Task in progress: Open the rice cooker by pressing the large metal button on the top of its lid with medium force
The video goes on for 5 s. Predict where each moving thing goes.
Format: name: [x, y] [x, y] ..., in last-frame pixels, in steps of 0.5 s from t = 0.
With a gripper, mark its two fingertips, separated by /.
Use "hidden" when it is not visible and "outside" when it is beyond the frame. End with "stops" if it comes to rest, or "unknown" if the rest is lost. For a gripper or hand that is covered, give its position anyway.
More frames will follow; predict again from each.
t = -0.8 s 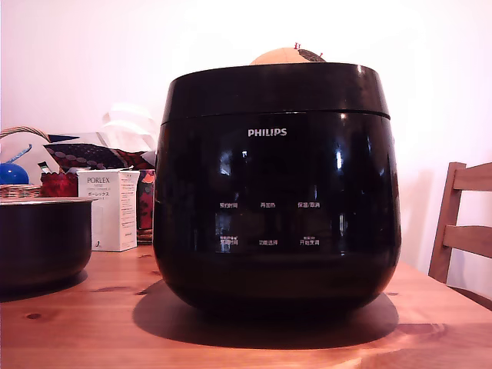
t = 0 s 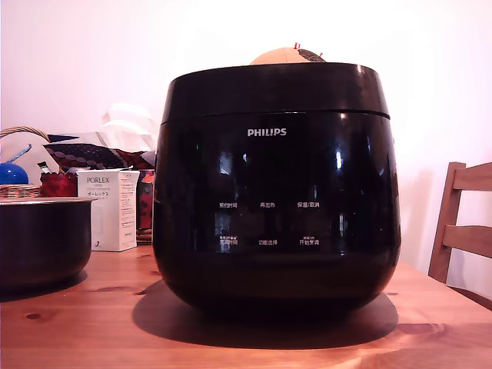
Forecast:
black robot gripper: outside outside outside outside outside [285, 70]/[280, 68] [291, 69]/[286, 68] [298, 68]/[292, 67] [294, 67]/[289, 66] [291, 67]/[286, 66] [274, 68]/[270, 68]

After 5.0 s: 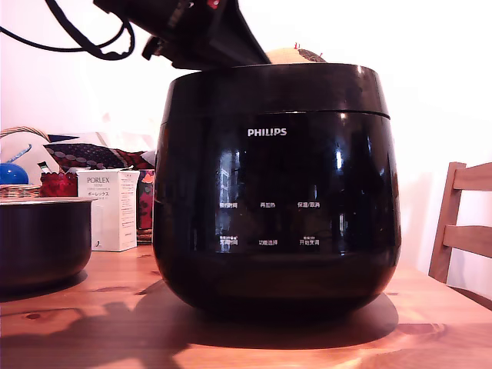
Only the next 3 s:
black rice cooker lid: [275, 91] [275, 91] [275, 89] [275, 87] [275, 72] [274, 63] [276, 57]
black robot gripper: [274, 68]/[270, 68] [267, 68]/[262, 68] [276, 65]/[271, 65] [285, 62]/[280, 62] [279, 25]/[274, 25] [233, 12]/[228, 11] outside

